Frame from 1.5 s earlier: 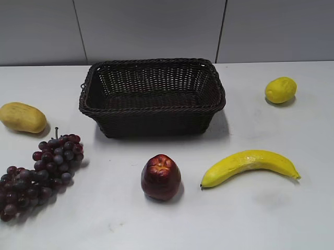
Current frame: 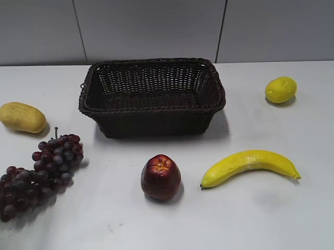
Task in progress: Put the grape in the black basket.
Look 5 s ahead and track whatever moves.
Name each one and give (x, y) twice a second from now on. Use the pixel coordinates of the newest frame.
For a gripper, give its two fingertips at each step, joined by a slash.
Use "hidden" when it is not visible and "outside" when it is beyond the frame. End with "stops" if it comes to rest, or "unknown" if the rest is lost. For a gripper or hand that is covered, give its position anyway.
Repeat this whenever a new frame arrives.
bunch of dark purple grapes: (40, 176) (40, 176) (41, 176) (43, 177) (38, 174) (39, 68) (80, 63) (123, 63) (128, 81) (132, 101) (133, 102)
robot's left gripper: outside (21, 134)/(52, 140) (43, 169)/(71, 176) (55, 173)/(67, 176) (48, 173)/(59, 176) (43, 64)/(54, 66) outside (130, 48)/(140, 48) (127, 80)/(149, 82) (95, 41)/(122, 45) outside

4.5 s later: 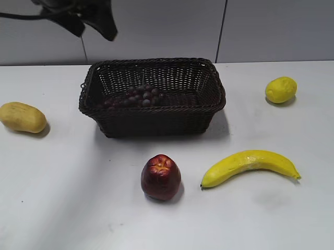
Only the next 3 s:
robot's left gripper: (92, 38)/(118, 43) outside outside outside outside outside outside

